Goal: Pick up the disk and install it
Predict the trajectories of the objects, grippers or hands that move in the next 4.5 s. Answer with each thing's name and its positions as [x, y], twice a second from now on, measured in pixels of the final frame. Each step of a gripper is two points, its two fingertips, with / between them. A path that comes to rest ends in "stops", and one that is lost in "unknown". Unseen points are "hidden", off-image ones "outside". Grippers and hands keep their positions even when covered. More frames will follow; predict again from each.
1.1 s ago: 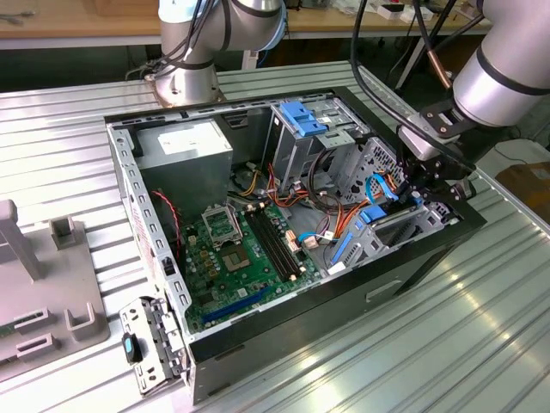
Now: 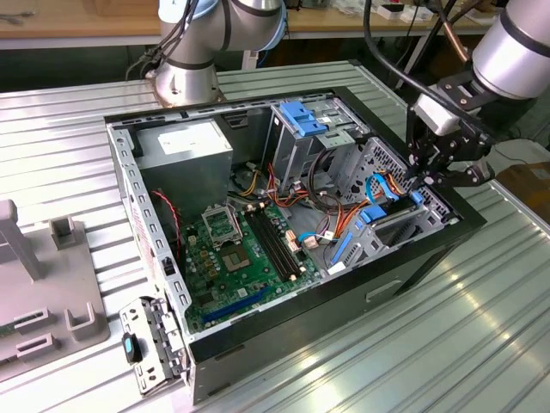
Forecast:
gripper: [410, 179]/[416, 186] [413, 174]/[420, 181] [406, 170]/[412, 177] [396, 168]/[402, 175] [389, 166]/[395, 174] [387, 167]/[393, 175] [382, 169]/[388, 177] [380, 170]/[386, 177] [382, 167]/[388, 174] [379, 162]/[385, 169]

